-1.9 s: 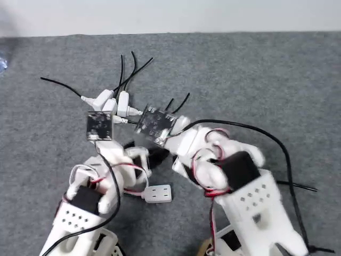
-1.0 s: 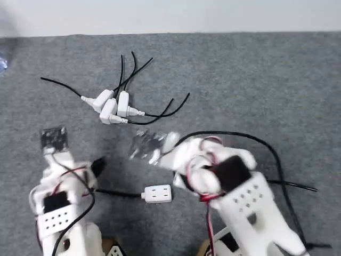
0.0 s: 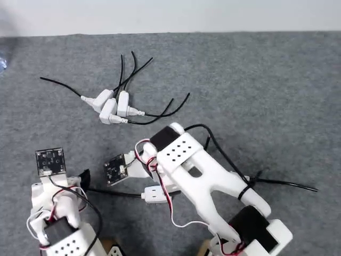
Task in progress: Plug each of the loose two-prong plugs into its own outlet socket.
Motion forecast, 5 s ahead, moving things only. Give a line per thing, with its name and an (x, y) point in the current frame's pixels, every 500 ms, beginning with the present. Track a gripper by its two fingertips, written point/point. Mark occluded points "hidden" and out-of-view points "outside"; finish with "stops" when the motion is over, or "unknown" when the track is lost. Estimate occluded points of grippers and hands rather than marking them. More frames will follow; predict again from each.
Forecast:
white two-prong plug with black cord: (192, 171) (191, 172) (190, 174) (190, 174) (191, 176) (200, 179) (208, 163) (205, 162) (205, 163) (203, 165) (201, 167)
right gripper: (181, 187)/(177, 178) (180, 188)/(176, 180) (178, 189)/(175, 181) (178, 189)/(175, 181) (179, 189)/(176, 182) (184, 185)/(181, 178) (191, 167)/(191, 160) (190, 166)/(189, 158) (189, 167)/(189, 159) (187, 169)/(187, 162) (186, 172)/(185, 165)

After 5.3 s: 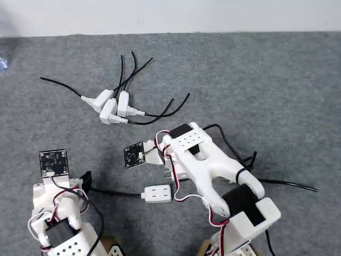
white two-prong plug with black cord: (198, 171) (197, 170) (197, 170) (189, 161) (188, 165) hidden hidden hidden (180, 169) (186, 163) (176, 166)
left gripper: (87, 172)/(91, 171) (87, 172)/(91, 171) (88, 172)/(91, 171) (98, 154)/(131, 155) (109, 142)/(148, 148) (107, 140)/(146, 146) (103, 139)/(141, 144) (102, 139)/(140, 144) (84, 148)/(122, 144) (72, 155)/(110, 147) (72, 156)/(110, 149)
right gripper: (183, 177)/(181, 170) (181, 176)/(180, 169) (181, 176)/(180, 169) (170, 162)/(171, 154) (162, 159)/(165, 151) (156, 158)/(159, 150) (150, 156)/(153, 149) (147, 154)/(150, 147) (158, 156)/(162, 149) (176, 156)/(181, 150) (169, 164)/(174, 158)

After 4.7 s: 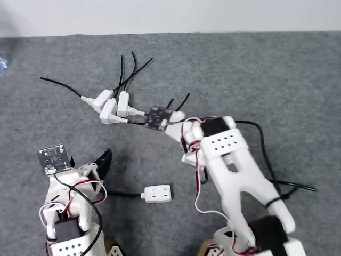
white two-prong plug with black cord: (191, 159) (166, 171) (151, 166) (149, 163) hidden hidden hidden hidden (177, 159) (187, 158) (191, 164)
left gripper: (72, 156)/(110, 149) (72, 156)/(110, 149) (45, 169)/(81, 151) (31, 178)/(62, 159) (28, 180)/(58, 161) (28, 180)/(59, 161) (28, 180)/(59, 161) (44, 172)/(77, 158) (80, 153)/(116, 145) (101, 142)/(136, 136) (111, 142)/(143, 143)
right gripper: (183, 155)/(188, 149) (160, 171)/(165, 164) (144, 166)/(149, 157) (135, 159)/(138, 149) (133, 156)/(137, 147) (133, 155)/(139, 146) (134, 153)/(141, 146) (139, 152)/(144, 146) (148, 150)/(151, 143) (154, 148)/(157, 141) (155, 152)/(159, 145)

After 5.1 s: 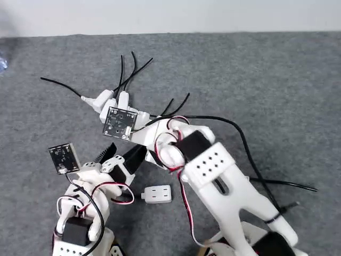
white two-prong plug with black cord: (192, 165) (205, 173) hidden hidden (209, 176) (205, 177) (205, 177) hidden hidden hidden hidden
left gripper: (113, 142)/(145, 144) (116, 143)/(147, 148) (113, 141)/(144, 145) (110, 140)/(143, 140) (109, 140)/(142, 138) (109, 141)/(143, 142) (109, 141)/(142, 141) (108, 140)/(142, 141) (106, 142)/(139, 143) (89, 147)/(124, 139) (80, 151)/(121, 137)
right gripper: (156, 153)/(159, 146) (158, 158)/(161, 151) (157, 161)/(160, 154) (164, 156)/(168, 149) (166, 154)/(170, 147) (158, 156)/(161, 149) (155, 155)/(159, 148) (154, 156)/(157, 149) (151, 157)/(155, 150) (168, 166)/(171, 159) (181, 174)/(183, 167)

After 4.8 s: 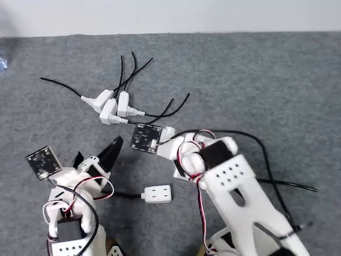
right gripper: (178, 171)/(181, 164) (184, 179)/(186, 171) (186, 182)/(189, 173) (189, 179)/(194, 168) (190, 177)/(195, 166) (187, 181)/(191, 170) (188, 182)/(191, 171) (186, 183)/(189, 172) (189, 182)/(192, 171) (188, 180)/(191, 169) (186, 181)/(189, 173)

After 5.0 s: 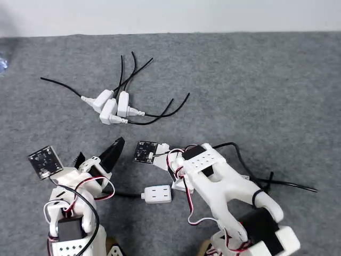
left gripper: (81, 151)/(122, 137) (81, 151)/(122, 137) (110, 147)/(147, 151) (121, 146)/(156, 157) (120, 144)/(155, 156) (118, 143)/(153, 155) (106, 146)/(142, 150) (67, 157)/(108, 138) (68, 161)/(111, 144) (69, 162)/(112, 145) (72, 163)/(115, 147)
right gripper: (186, 181)/(189, 173) (188, 178)/(190, 171) (174, 171)/(177, 164) (166, 169)/(169, 162) (161, 172)/(164, 165) (159, 173)/(163, 166) (158, 173)/(162, 166) (164, 187)/(165, 178) (168, 191)/(167, 181) (169, 190)/(167, 181) (172, 186)/(170, 179)

